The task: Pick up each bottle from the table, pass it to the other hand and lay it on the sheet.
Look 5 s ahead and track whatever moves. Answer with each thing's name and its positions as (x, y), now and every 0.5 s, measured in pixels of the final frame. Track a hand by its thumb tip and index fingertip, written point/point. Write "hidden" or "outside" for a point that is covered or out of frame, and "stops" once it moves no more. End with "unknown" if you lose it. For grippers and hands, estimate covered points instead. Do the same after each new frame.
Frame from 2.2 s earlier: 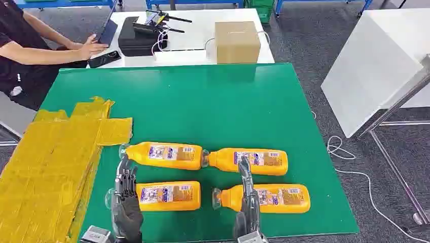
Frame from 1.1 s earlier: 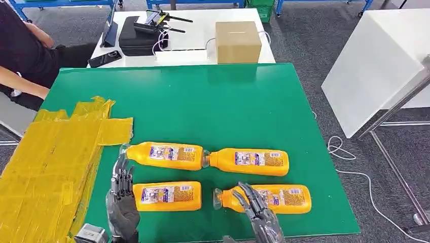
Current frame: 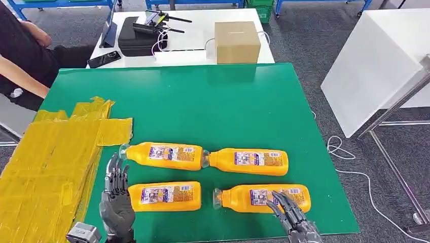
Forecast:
orange juice bottle: (263, 199) (263, 199) (263, 199) (263, 199) (263, 199) (263, 199) (262, 198) (260, 197) (259, 197) (245, 188) (228, 178)
orange juice bottle: (155, 197) (155, 197) (155, 197) (155, 197) (155, 197) (155, 197) (155, 197) (155, 197) (155, 197) (151, 198) (146, 199)
left robot hand: (105, 193)/(115, 154) (104, 194)/(114, 155) (103, 194)/(115, 155) (104, 195)/(116, 155) (104, 195)/(116, 155) (104, 194)/(117, 155) (105, 192)/(118, 153) (105, 190)/(119, 151) (105, 189)/(120, 150) (118, 195)/(126, 160) (133, 202)/(134, 173)
right robot hand: (261, 242)/(267, 202) (276, 242)/(280, 201) (291, 238)/(294, 195) (299, 233)/(302, 189) (296, 230)/(297, 187) (291, 226)/(292, 184) (285, 222)/(283, 183) (282, 215)/(279, 180) (281, 213)/(279, 182) (268, 210)/(272, 175) (252, 205)/(265, 167)

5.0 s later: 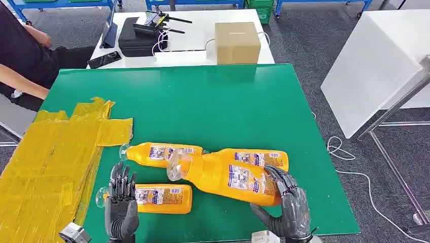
orange juice bottle: (228, 178) (210, 159) (173, 172) (143, 190) (138, 193) (132, 197) (121, 192) (100, 176) (79, 159) (71, 160) (62, 161)
left robot hand: (133, 202)/(134, 173) (147, 205)/(147, 172) (144, 206)/(143, 168) (139, 205)/(136, 166) (138, 205)/(139, 170) (136, 205)/(142, 174) (129, 199)/(136, 170) (114, 185)/(116, 155) (99, 171)/(96, 140) (90, 172)/(83, 140) (80, 174)/(70, 141)
right robot hand: (252, 205)/(265, 167) (231, 184)/(242, 151) (201, 193)/(205, 159) (178, 209)/(177, 172) (175, 211)/(173, 172) (172, 213)/(169, 171) (167, 212)/(164, 169) (160, 206)/(157, 164) (153, 201)/(149, 158) (156, 208)/(146, 172) (159, 215)/(144, 185)

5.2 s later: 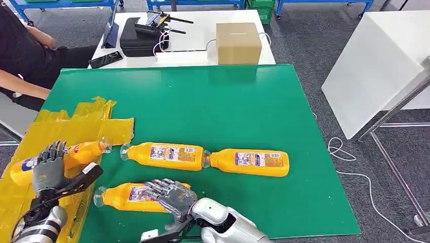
orange juice bottle: (59, 162) (59, 162) (59, 167) (63, 159) (67, 108) (89, 49) (94, 51) stops
orange juice bottle: (144, 197) (144, 199) (142, 204) (139, 203) (141, 191) (145, 177) (140, 144) (116, 158) (96, 188) (83, 207) (83, 207)
left robot hand: (76, 175)/(65, 142) (73, 179)/(65, 143) (76, 164)/(56, 139) (55, 166)/(58, 136) (33, 179)/(42, 146) (43, 191)/(43, 158) (107, 211)/(114, 168) (117, 215)/(124, 171) (108, 218)/(118, 172) (101, 220)/(113, 172) (102, 219)/(111, 179)
right robot hand: (160, 218)/(142, 191) (169, 218)/(148, 186) (171, 212)/(152, 187) (168, 214)/(151, 185) (167, 209)/(158, 174) (169, 201)/(168, 160) (163, 173)/(165, 132) (144, 185)/(141, 144) (133, 208)/(121, 168) (126, 222)/(109, 183) (127, 222)/(110, 183)
human hand on the left: outside (54, 90)/(58, 96) (40, 110)/(45, 117) (46, 131)/(41, 150) (55, 97)/(66, 119) (87, 62)/(99, 74) (81, 49)/(81, 57) (55, 85)/(56, 91) outside outside outside
human hand on the right: (46, 46)/(52, 46) (52, 50)/(58, 50) (57, 54)/(64, 55) (58, 56)/(65, 56) (58, 54)/(66, 55) (54, 50)/(61, 51) (51, 48)/(58, 49) (50, 49)/(56, 49) stops

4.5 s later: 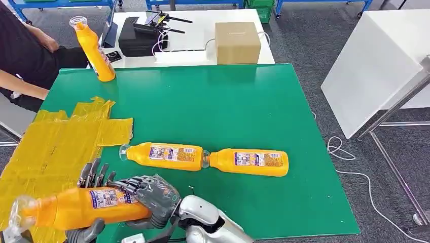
orange juice bottle: (83, 207) (83, 207) (84, 206) (86, 202) (81, 167) (64, 157) (65, 158) (79, 158) (107, 152) (107, 152) (114, 156)
orange juice bottle: (163, 155) (163, 155) (163, 155) (163, 155) (163, 155) (163, 155) (163, 155) (163, 155) (177, 147) (177, 146) (181, 144)
orange juice bottle: (247, 162) (247, 162) (247, 162) (247, 162) (247, 162) (247, 162) (247, 162) (247, 162) (258, 164) stops
left robot hand: (101, 220)/(113, 172) (102, 219)/(111, 179) (103, 217)/(111, 182) (104, 213)/(111, 179) (83, 183)/(80, 151) (81, 170)/(71, 140) (86, 167)/(79, 139) (96, 168)/(87, 134) (125, 160)/(120, 124) (133, 155)/(131, 123) (129, 145)/(124, 112)
right robot hand: (126, 222)/(109, 183) (127, 222)/(110, 183) (130, 221)/(111, 181) (134, 217)/(113, 176) (159, 184)/(161, 139) (173, 165)/(178, 123) (176, 169)/(179, 128) (179, 173)/(182, 135) (183, 165)/(187, 136) (184, 163)/(189, 132) (186, 162)/(192, 133)

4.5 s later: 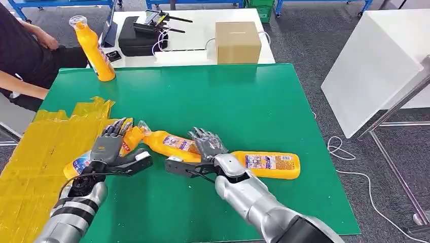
orange juice bottle: (107, 152) (114, 156) (122, 161) (127, 163) (125, 158) (123, 152) (109, 135) (95, 119) (67, 101) (41, 75) (67, 52)
orange juice bottle: (177, 146) (181, 144) (185, 142) (186, 138) (172, 122) (159, 105) (133, 122) (107, 138) (86, 159) (66, 195) (65, 197)
orange juice bottle: (258, 164) (261, 166) (263, 167) (266, 168) stops
left robot hand: (133, 155)/(131, 123) (129, 145)/(124, 112) (125, 136)/(118, 102) (117, 132)/(112, 97) (93, 151)/(111, 113) (69, 171)/(110, 130) (85, 187)/(113, 146) (102, 203)/(117, 163) (98, 209)/(108, 171) (93, 211)/(101, 162) (92, 213)/(100, 163)
right robot hand: (184, 163)/(189, 132) (186, 162)/(192, 133) (188, 161)/(196, 134) (189, 158)/(197, 132) (186, 148)/(190, 118) (183, 138)/(183, 104) (165, 153)/(162, 119) (147, 168)/(140, 133) (132, 184)/(121, 150) (125, 209)/(104, 179) (124, 211)/(103, 181)
human hand on the left: outside outside outside (71, 99)/(77, 109) (86, 113)/(88, 123) (100, 127)/(99, 138) (100, 117)/(100, 129) (100, 108)/(101, 121) (71, 95)/(70, 107) (32, 70)/(42, 87) (66, 60)/(80, 68)
human hand on the right: (48, 46)/(58, 48) (51, 48)/(59, 49) (53, 50)/(61, 51) (55, 51)/(63, 52) (56, 52)/(64, 52) (57, 52)/(66, 53) (58, 52)/(67, 53) (60, 51)/(68, 52) (56, 50)/(64, 52) (52, 48)/(60, 50) (49, 46)/(57, 49)

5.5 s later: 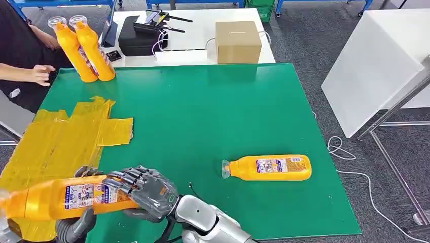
orange juice bottle: (65, 197) (67, 197) (79, 175) (73, 181) (73, 185) (73, 189) (76, 187) stops
left robot hand: (91, 211)/(101, 172) (92, 209)/(103, 173) (105, 178)/(88, 148) (81, 199)/(77, 158) (83, 202)/(78, 163) (85, 205)/(78, 168) (83, 209)/(81, 168) (71, 200)/(55, 165) (67, 197)/(46, 164) (68, 195)/(47, 161) (70, 193)/(49, 158)
right robot hand: (124, 211)/(103, 181) (124, 210)/(104, 181) (159, 183)/(165, 136) (203, 161)/(213, 115) (221, 162)/(226, 118) (240, 164)/(240, 120) (259, 159)/(258, 122) (297, 192)/(289, 152) (301, 200)/(297, 158) (293, 195)/(291, 157) (283, 188)/(284, 155)
human hand on the left: (54, 68)/(49, 76) (48, 99)/(46, 109) outside outside outside outside outside outside outside outside outside
human hand on the right: (51, 48)/(59, 49) (51, 48)/(58, 49) (51, 48)/(58, 49) (52, 48)/(59, 49) (53, 49)/(60, 50) (54, 50)/(61, 50) (57, 51)/(64, 50) (55, 51)/(63, 50) (56, 51)/(63, 50) (56, 53)/(64, 51) (57, 55)/(65, 54)

